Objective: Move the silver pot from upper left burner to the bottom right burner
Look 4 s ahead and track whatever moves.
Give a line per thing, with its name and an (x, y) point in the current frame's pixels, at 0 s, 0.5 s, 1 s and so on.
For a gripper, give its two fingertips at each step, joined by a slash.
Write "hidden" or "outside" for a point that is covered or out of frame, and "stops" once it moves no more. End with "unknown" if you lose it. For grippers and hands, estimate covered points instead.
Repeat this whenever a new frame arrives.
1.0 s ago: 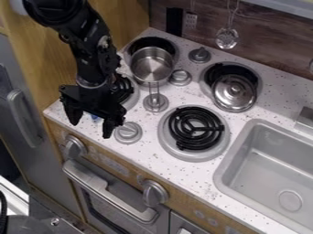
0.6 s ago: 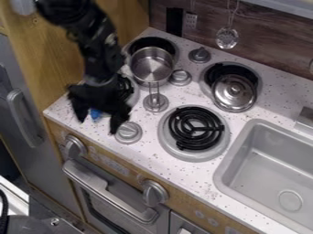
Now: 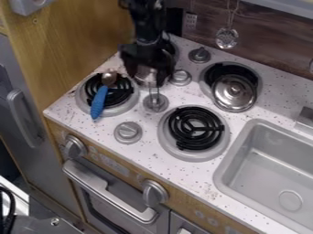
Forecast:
silver pot: (152, 68) (152, 68) (152, 68) (152, 68) (156, 71) (172, 81) (188, 104) (192, 122) (195, 124)
black robot gripper: (132, 77)/(159, 86) (140, 59)/(167, 66) (131, 66)/(158, 73) (123, 74)/(150, 79) (128, 78)/(143, 81) (143, 82)/(151, 84) (157, 100)/(165, 103) (162, 116)/(169, 119) (165, 118)/(173, 120)

